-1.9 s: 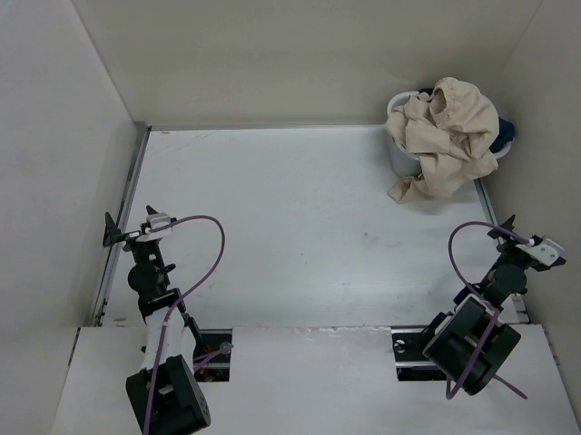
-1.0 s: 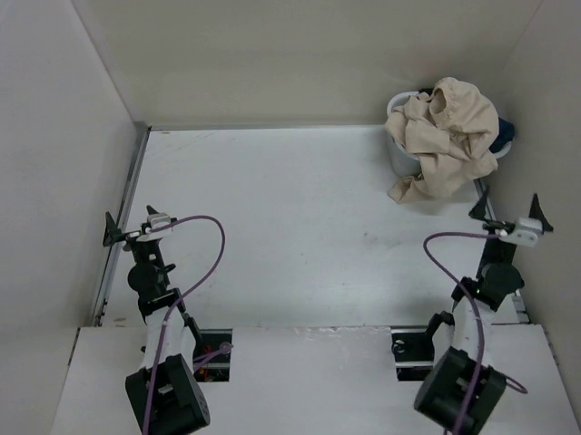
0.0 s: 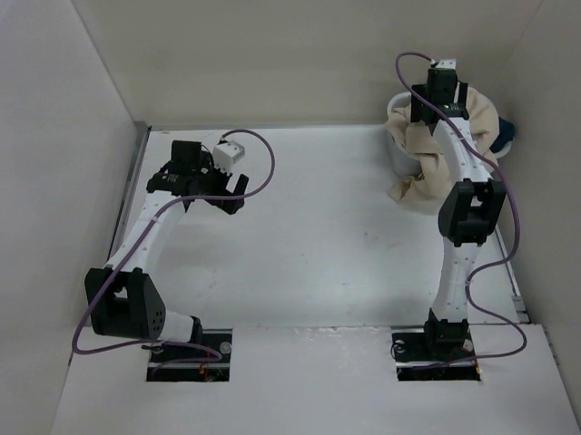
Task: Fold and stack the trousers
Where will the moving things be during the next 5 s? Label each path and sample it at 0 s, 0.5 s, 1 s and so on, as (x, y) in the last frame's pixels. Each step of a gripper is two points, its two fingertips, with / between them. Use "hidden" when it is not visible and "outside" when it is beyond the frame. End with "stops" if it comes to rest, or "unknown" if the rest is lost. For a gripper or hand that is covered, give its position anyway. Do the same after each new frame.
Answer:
beige trousers: (443, 145) (393, 139) (336, 131) (289, 165) (271, 229) (271, 222) (267, 216) (262, 210) (261, 209) (265, 218) (268, 224)
robot's left gripper: (218, 187)/(244, 203) (213, 185)/(239, 201) (203, 171)/(232, 187) (165, 133)/(200, 146) (212, 179)/(235, 204) (264, 249)/(275, 276) (258, 262)/(259, 264) (218, 225)/(219, 226) (125, 158)/(126, 158) (172, 151)/(173, 152) (146, 166)/(148, 167)
robot's right gripper: (426, 115)/(457, 115) (464, 105)/(464, 105) (382, 9)/(382, 9) (323, 42)/(323, 42) (330, 149)/(363, 145) (354, 192)/(381, 195) (327, 184)/(350, 183) (341, 185)/(341, 185) (415, 190)/(415, 190) (431, 226)/(447, 239) (365, 266)/(384, 281)

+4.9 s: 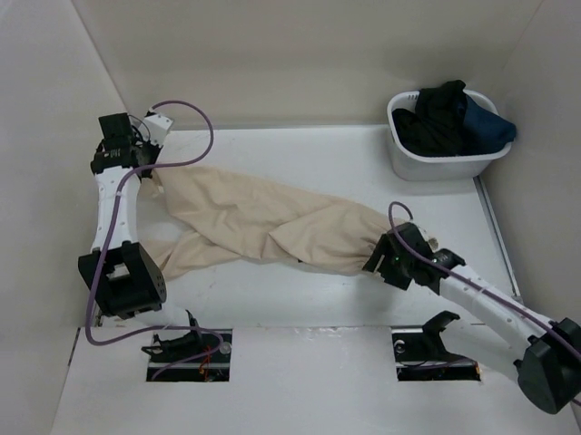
beige trousers: (268, 224) (270, 225) (268, 225) (279, 224) (284, 209) (284, 210) (282, 210) (282, 210) (282, 211) (282, 213) (281, 218)
robot's left gripper: (146, 165)/(148, 165) (146, 171)/(148, 172) (138, 168)/(140, 169) (110, 170)/(112, 170) (142, 170)/(145, 172) (128, 163)/(151, 181) (151, 269)/(171, 284) (144, 267)/(162, 282) (135, 267)/(137, 268) (132, 264)/(153, 285) (144, 271)/(145, 273)
robot's right gripper: (364, 267)/(383, 278) (358, 252)/(372, 271) (369, 267)/(369, 267) (429, 202)/(429, 202) (429, 176)/(432, 181) (415, 184)/(437, 205) (406, 221)/(424, 243) (408, 214)/(416, 225) (414, 220)/(414, 220) (419, 213)/(419, 213) (422, 211)/(422, 211)

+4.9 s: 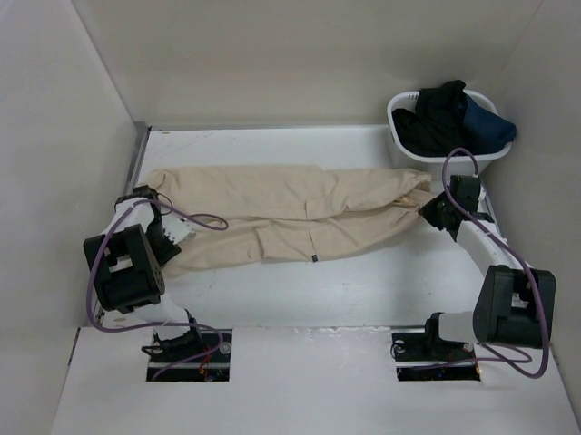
beige trousers: (282, 214) (278, 227) (278, 231) (284, 229) (289, 227) (286, 226) (286, 227) (288, 230) (282, 228) (283, 229) (285, 235)
robot's left gripper: (140, 266)/(148, 276) (125, 255)/(126, 256) (129, 212)/(131, 215) (130, 169)/(152, 185) (144, 243)/(164, 239) (159, 225)/(160, 225) (156, 208)/(159, 209) (135, 209)/(158, 212) (143, 247)/(162, 245) (147, 248)/(152, 249) (118, 257)/(121, 258)
robot's right gripper: (421, 211)/(421, 211) (437, 211)/(437, 211) (452, 223)/(452, 223) (450, 226)/(450, 226) (448, 222)/(448, 222) (448, 225)/(448, 225) (447, 224)/(447, 224) (440, 224)/(440, 224) (442, 226)/(442, 226) (442, 230)/(442, 230) (451, 248)/(451, 248)

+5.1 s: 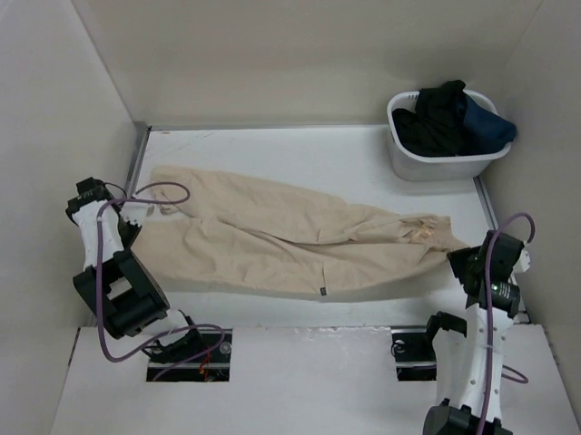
beige trousers: (286, 238) (293, 251) (291, 251) (290, 251) (290, 251) (290, 248) (289, 241) (282, 241) (289, 257) (295, 260) (297, 259)
robot's left gripper: (119, 263)/(122, 264) (101, 281)/(122, 290) (140, 195)/(161, 197) (148, 190)/(165, 185) (158, 201)/(170, 197) (164, 194)/(165, 194) (132, 167)/(133, 167) (102, 209)/(104, 209) (99, 264)/(101, 264) (110, 296)/(124, 300) (113, 289)/(132, 292)
robot's right gripper: (450, 254)/(450, 254) (465, 257)/(471, 284) (440, 216)/(455, 239) (426, 209)/(443, 226) (433, 206)/(451, 224) (423, 215)/(442, 232) (437, 205)/(437, 205) (458, 210)/(458, 210) (457, 243)/(457, 243) (443, 247)/(454, 279) (429, 256)/(434, 284)

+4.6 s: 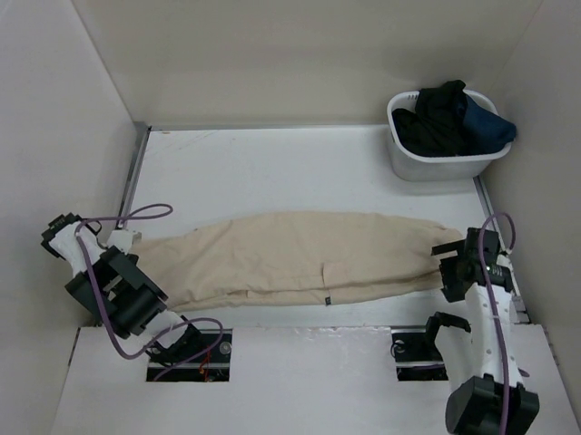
beige trousers: (295, 260) (298, 259) (300, 259) (304, 258) (310, 257) (315, 257) (321, 254) (327, 248) (334, 242) (316, 226) (273, 227)
robot's left gripper: (110, 294)/(126, 298) (111, 284)/(129, 288) (118, 251)/(138, 259) (150, 249)/(160, 264) (156, 244)/(156, 245) (169, 215)/(179, 234) (213, 226)/(212, 251) (218, 243)/(216, 266) (215, 227)/(215, 229) (206, 191)/(215, 215) (163, 211)/(181, 230)
robot's right gripper: (434, 256)/(442, 287) (430, 255)/(434, 275) (446, 242)/(446, 242) (449, 241)/(449, 241) (462, 239)/(462, 239) (479, 215)/(479, 215) (485, 222)/(485, 222) (487, 223)/(487, 223) (482, 216)/(482, 216) (421, 179)/(421, 179) (301, 199)/(301, 199)

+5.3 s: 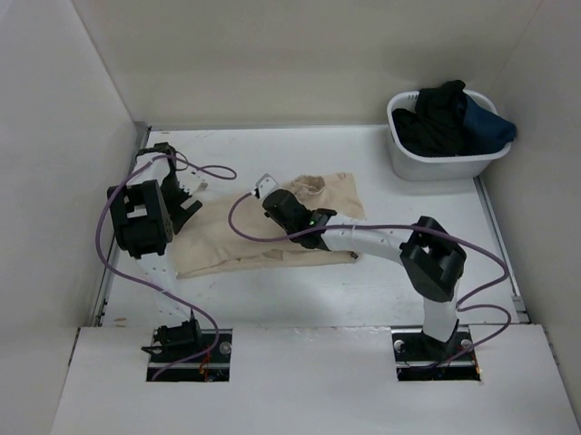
beige trousers: (265, 227) (261, 227) (268, 227) (268, 227) (266, 227) (269, 226) (302, 226) (344, 235) (323, 239) (307, 241) (307, 241)
robot's left gripper: (157, 216)/(178, 233) (144, 185)/(171, 198) (247, 176)/(266, 192) (243, 209)/(262, 222) (249, 215)/(254, 219) (246, 208)/(254, 217) (214, 182)/(235, 198) (238, 208)/(258, 220) (202, 201)/(226, 205) (229, 196)/(250, 209) (254, 251)/(266, 272)
robot's right gripper: (289, 212)/(292, 208) (251, 254)/(256, 232) (343, 184)/(364, 184) (356, 236)/(372, 244) (363, 231)/(379, 240) (354, 232)/(354, 232) (406, 192)/(406, 192) (329, 190)/(329, 190) (253, 241)/(264, 232) (295, 209)/(295, 208) (363, 256)/(363, 256)

